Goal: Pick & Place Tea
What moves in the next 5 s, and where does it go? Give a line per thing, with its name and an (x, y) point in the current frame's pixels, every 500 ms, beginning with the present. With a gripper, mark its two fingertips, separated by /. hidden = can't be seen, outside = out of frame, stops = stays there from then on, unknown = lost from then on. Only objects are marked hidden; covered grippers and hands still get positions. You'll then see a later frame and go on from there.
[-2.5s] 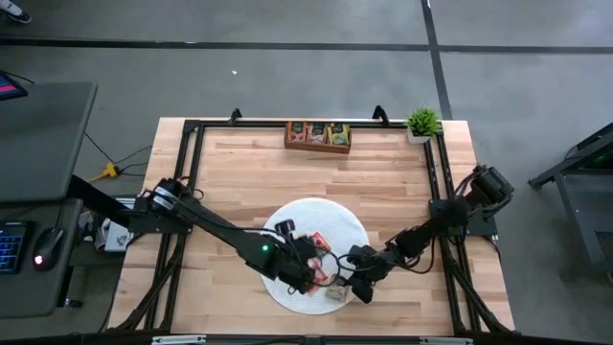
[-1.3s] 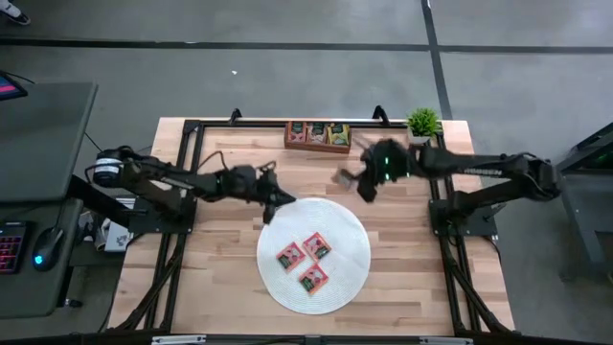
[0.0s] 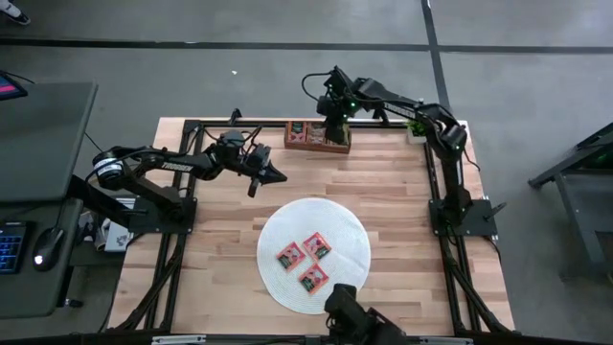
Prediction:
robot's left gripper: (288, 179)/(288, 179) (288, 179)/(288, 179) (288, 179)/(288, 179) (288, 179)/(288, 179) (288, 189)/(288, 189) (291, 210)/(291, 210) (302, 237)/(302, 237) (311, 243)/(311, 243) stops
robot's right gripper: (323, 126)/(323, 126) (323, 132)/(323, 132) (324, 134)/(325, 131) (326, 130)/(327, 122) (331, 131)/(332, 125) (335, 160)/(334, 153) (335, 200)/(335, 193) (341, 230)/(340, 222) (340, 234)/(339, 227) (339, 233)/(339, 225) (335, 233)/(338, 228)

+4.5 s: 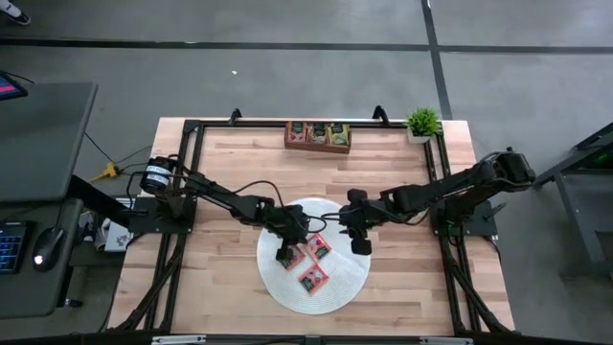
pink tea bag: (317, 246) (318, 245) (320, 245) (320, 244) (320, 244) (320, 244) (320, 244) (321, 243) (322, 243) (328, 236) (337, 222)
robot's right gripper: (339, 233)/(339, 225) (335, 233)/(338, 228) (336, 236)/(341, 233) (326, 252)/(331, 252) (328, 251)/(334, 251) (328, 246)/(333, 245) (327, 246)/(332, 246) (324, 249)/(324, 249) (326, 245)/(326, 245) (333, 242)/(333, 242) (346, 224)/(346, 224)

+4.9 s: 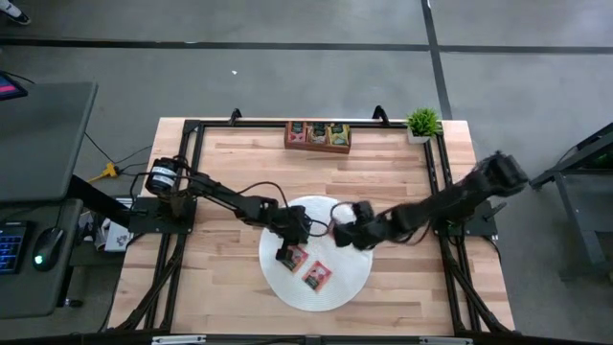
pink tea bag: (335, 228) (343, 197) (350, 167) (339, 146) (316, 132) (307, 137) (306, 140) (306, 140) (306, 141) (308, 139) (315, 129)
robot's left gripper: (302, 244)/(302, 244) (328, 216)/(328, 216) (322, 169)/(322, 169) (307, 139)/(307, 139) (291, 123)/(292, 125) (300, 126)/(300, 135) (309, 133)/(310, 143) (311, 131)/(312, 141) (313, 136)/(314, 141) (314, 136)/(314, 136) (309, 120)/(309, 120)
robot's right gripper: (340, 232)/(340, 232) (366, 196)/(366, 195) (368, 172)/(368, 171) (344, 134)/(344, 134) (326, 131)/(326, 131) (318, 134)/(318, 134) (316, 138)/(316, 138) (315, 139)/(315, 139) (315, 139)/(315, 139) (315, 139)/(315, 139) (328, 117)/(328, 117)

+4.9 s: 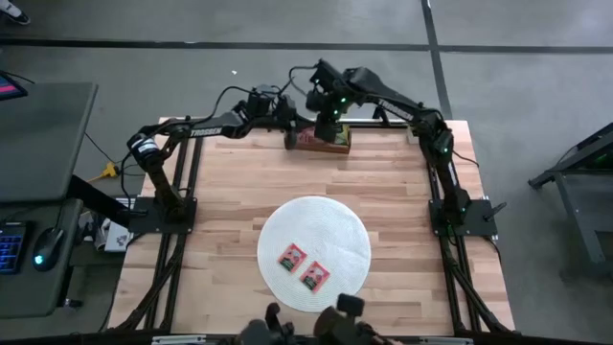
pink tea bag: (312, 133) (325, 114) (317, 126) (310, 139) (307, 140) (306, 136) (304, 129) (302, 122) (300, 120) (298, 123) (298, 129)
robot's left gripper: (312, 124)/(312, 124) (304, 113)/(304, 113) (306, 117)/(306, 117) (307, 127)/(306, 131) (314, 140)/(313, 150) (313, 145)/(313, 145) (312, 145)/(312, 145) (296, 115)/(296, 115) (300, 107)/(300, 107) (296, 114)/(296, 114) (296, 118)/(296, 119)
robot's right gripper: (323, 123)/(323, 123) (335, 105)/(335, 105) (319, 119)/(319, 119) (317, 144)/(317, 144) (313, 143)/(313, 143) (313, 143)/(313, 143) (312, 145)/(314, 138) (338, 131)/(343, 121) (345, 134)/(350, 125) stops

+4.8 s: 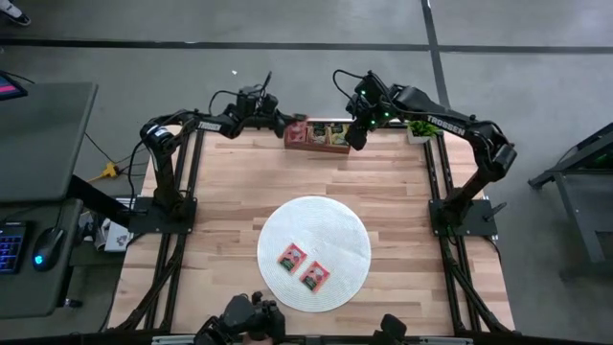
robot's left gripper: (297, 119)/(297, 119) (295, 117)/(297, 120) (296, 109)/(297, 113) (292, 140)/(293, 147) (289, 185)/(292, 192) (275, 221)/(280, 228) (267, 237)/(271, 244) (265, 247)/(268, 255) (268, 250)/(271, 257) stops
robot's right gripper: (346, 135)/(352, 126) (346, 135)/(352, 126) (346, 146)/(350, 136) (343, 174)/(343, 163) (335, 210)/(330, 199) (321, 234)/(315, 222) (308, 248)/(303, 236) (302, 255)/(296, 244) (300, 255)/(292, 244) (299, 257)/(291, 247) (299, 260)/(292, 249)

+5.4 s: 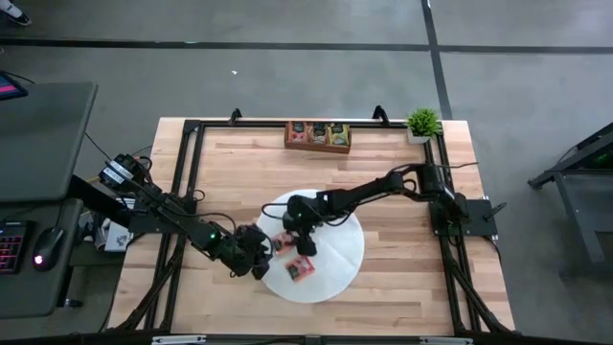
pink tea bag: (284, 242) (281, 233) (282, 228) (283, 227) (283, 227) (282, 227) (289, 218) (292, 185) (297, 139) stops
pink tea bag: (300, 267) (292, 260) (294, 257) stops
robot's left gripper: (269, 251)/(273, 257) (268, 236)/(274, 241) (270, 234)/(277, 236) (274, 232)/(281, 233) (275, 230)/(275, 230) (274, 228)/(274, 228) (280, 221)/(280, 221) (284, 186)/(284, 186) (287, 135)/(287, 135) (287, 118)/(287, 118) (294, 116)/(294, 116)
robot's right gripper: (294, 242)/(293, 230) (292, 233)/(293, 221) (291, 231)/(293, 220) (290, 230)/(292, 219) (290, 230)/(291, 219) (291, 224)/(293, 212) (304, 205)/(306, 193) (324, 182)/(327, 170) (342, 166)/(345, 153) (344, 157)/(348, 145) (344, 154)/(349, 142)

